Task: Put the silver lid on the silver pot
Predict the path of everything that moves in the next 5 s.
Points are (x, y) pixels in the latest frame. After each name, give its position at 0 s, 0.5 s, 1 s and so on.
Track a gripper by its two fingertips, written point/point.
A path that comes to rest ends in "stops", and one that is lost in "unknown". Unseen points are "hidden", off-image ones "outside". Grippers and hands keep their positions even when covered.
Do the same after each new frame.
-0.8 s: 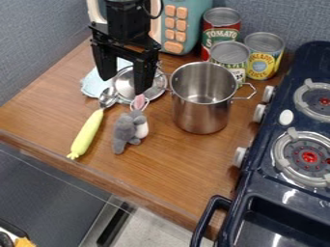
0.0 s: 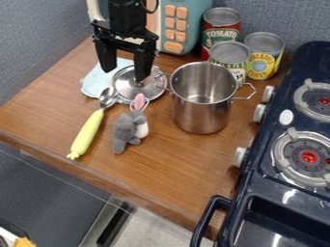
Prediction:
silver lid: (140, 83) (140, 83) (140, 83) (140, 83) (138, 84) (128, 58) (119, 31) (152, 38) (180, 46) (199, 64) (206, 75)
black gripper: (109, 71)/(140, 81) (114, 71)/(143, 83) (119, 71)/(146, 84) (118, 79)/(141, 90) (129, 87)/(138, 92) (117, 60)/(126, 65) (104, 34)/(114, 37) (138, 37)/(147, 43) (165, 44)/(175, 50) (184, 60)/(194, 68) (192, 71)/(201, 79)

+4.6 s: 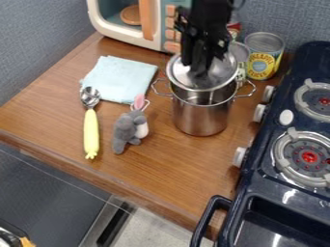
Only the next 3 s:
silver lid: (202, 69) (208, 76) (213, 83) (213, 85) (208, 84) (203, 83) (200, 83)
black gripper: (188, 65)/(197, 73) (193, 72)/(202, 80) (198, 80)/(207, 87) (199, 82)/(207, 90) (194, 81)/(203, 89) (186, 75)/(200, 86) (176, 65)/(201, 82)

